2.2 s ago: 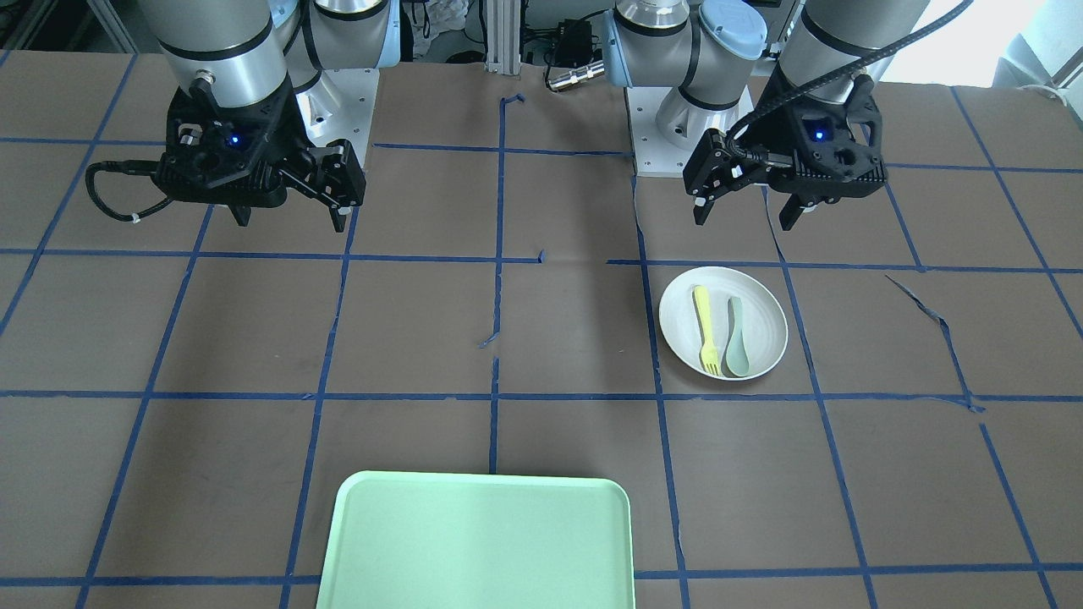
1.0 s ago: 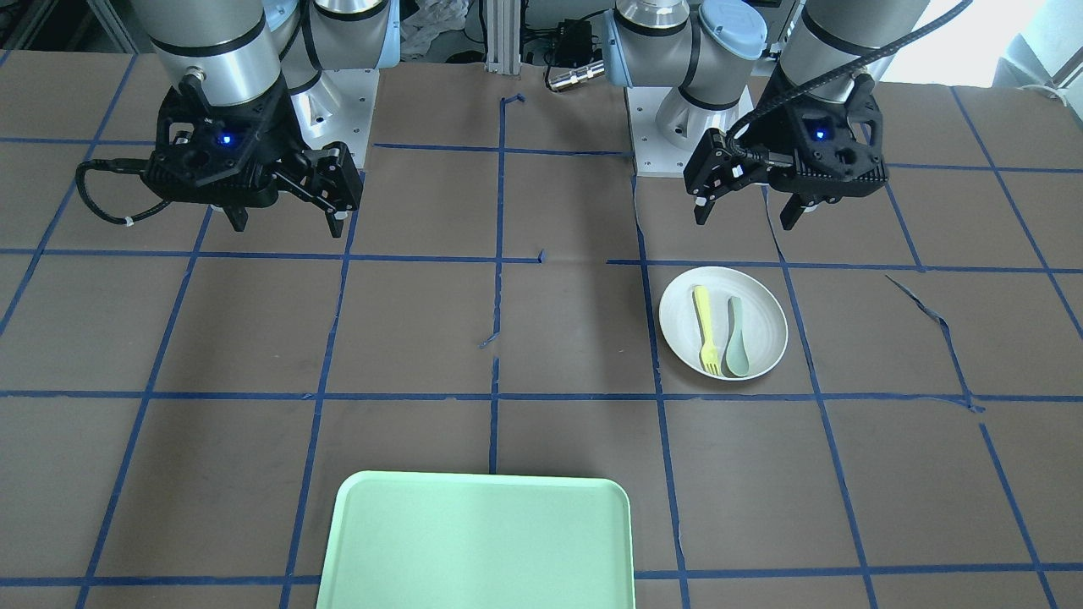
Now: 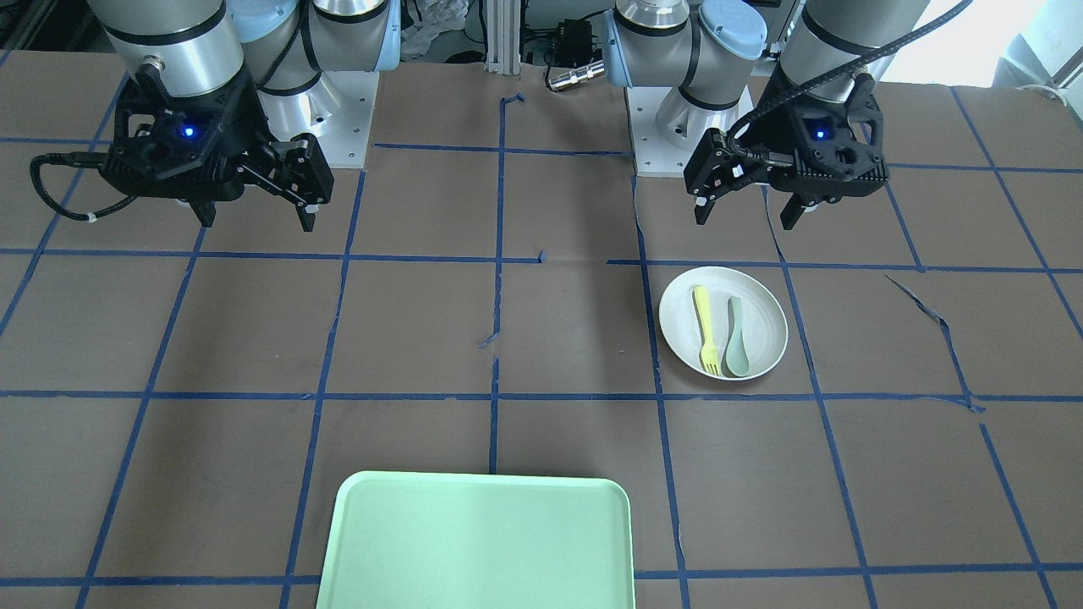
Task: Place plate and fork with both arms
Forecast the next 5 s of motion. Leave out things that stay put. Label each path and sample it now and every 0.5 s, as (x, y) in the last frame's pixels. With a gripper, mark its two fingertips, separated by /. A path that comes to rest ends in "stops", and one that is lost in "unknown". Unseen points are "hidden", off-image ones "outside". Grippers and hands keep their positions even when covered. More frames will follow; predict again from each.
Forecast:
white round plate: (723, 323) (723, 323) (723, 323) (723, 323) (723, 323) (718, 334) (710, 353) (696, 376) (627, 444) (559, 511) (517, 546)
yellow plastic fork: (706, 330) (706, 330) (706, 330) (706, 330) (706, 330) (701, 342) (693, 362) (679, 386) (609, 453) (539, 520) (498, 553)
pale green spoon: (736, 338) (736, 338) (736, 338) (736, 338) (736, 338) (733, 349) (728, 367) (716, 390) (644, 460) (572, 530) (531, 564)
robot's left gripper: (779, 225)/(700, 221) (776, 233)/(698, 228) (810, 291)/(742, 286) (807, 324)/(755, 319) (795, 328)/(761, 326) (785, 331)/(779, 330) (784, 342)/(780, 341) (756, 370)/(754, 370) (702, 445)/(699, 444) (632, 520)/(630, 519) (577, 564)/(574, 564)

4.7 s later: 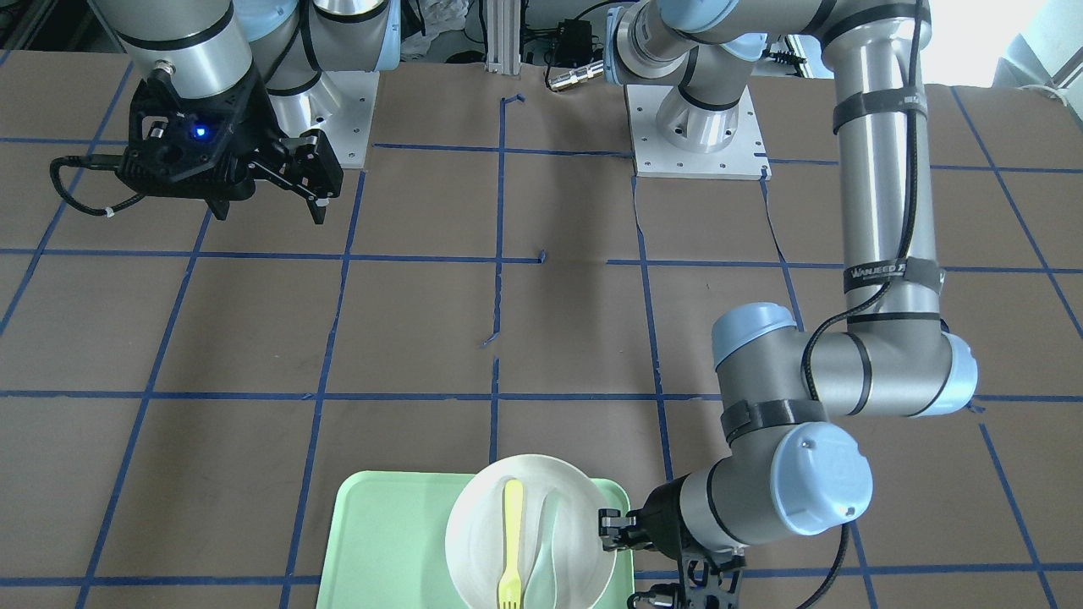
white round plate: (531, 538) (508, 551) (486, 563) stops
yellow plastic fork: (511, 546) (489, 558) (469, 568) stops
pale green spoon: (543, 558) (523, 567) (504, 575) stops
robot's left gripper: (609, 542)/(606, 542) (566, 568)/(563, 568) (561, 572)/(557, 571) (598, 559)/(545, 555) (669, 454)/(600, 449) (704, 313)/(628, 307) (730, 227)/(649, 220) (736, 225)/(655, 221) (737, 225)/(656, 220) (734, 228)/(654, 224) (729, 228)/(651, 224)
robot's right gripper: (318, 219)/(230, 216) (319, 219)/(230, 215) (319, 219)/(230, 215) (319, 219)/(230, 215) (319, 219)/(230, 215) (319, 219)/(230, 215) (319, 219)/(230, 216) (319, 224)/(230, 220) (342, 323)/(255, 321) (414, 485)/(332, 482) (477, 562)/(405, 558)

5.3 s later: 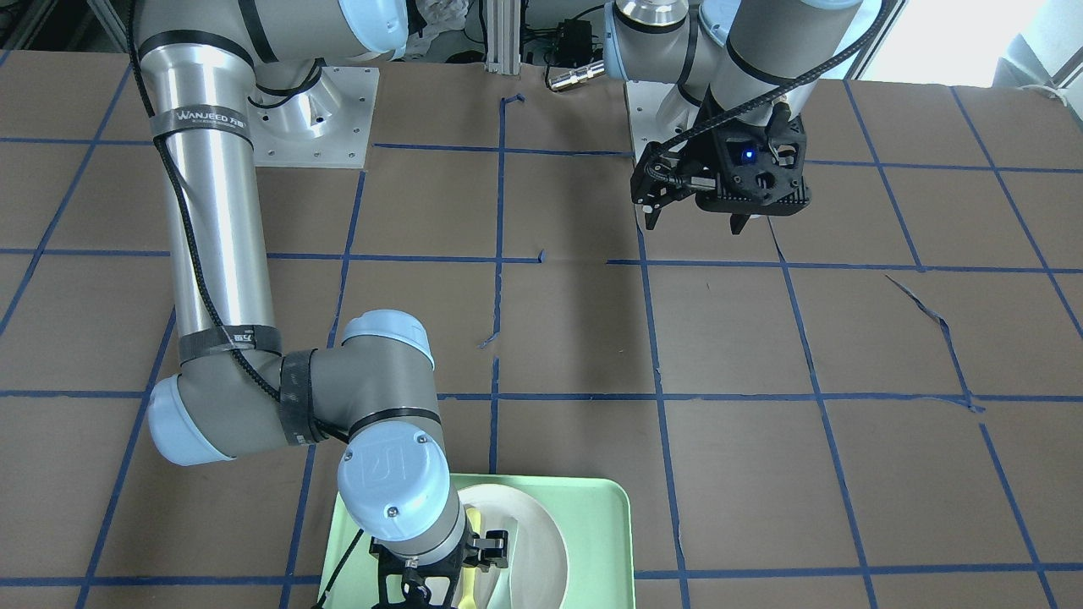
yellow plastic fork: (469, 568) (468, 570) (468, 571) (465, 572) (457, 573) (421, 572) (390, 567) (389, 561) stops
robot's right gripper: (486, 562)/(423, 559) (498, 548)/(451, 547) (491, 546)/(456, 545) (482, 546)/(465, 545) (479, 546)/(462, 546) (447, 546)/(430, 545) (405, 533)/(388, 534) (407, 530)/(378, 531) (409, 518)/(338, 524) (351, 437)/(269, 442) (316, 289)/(224, 288)

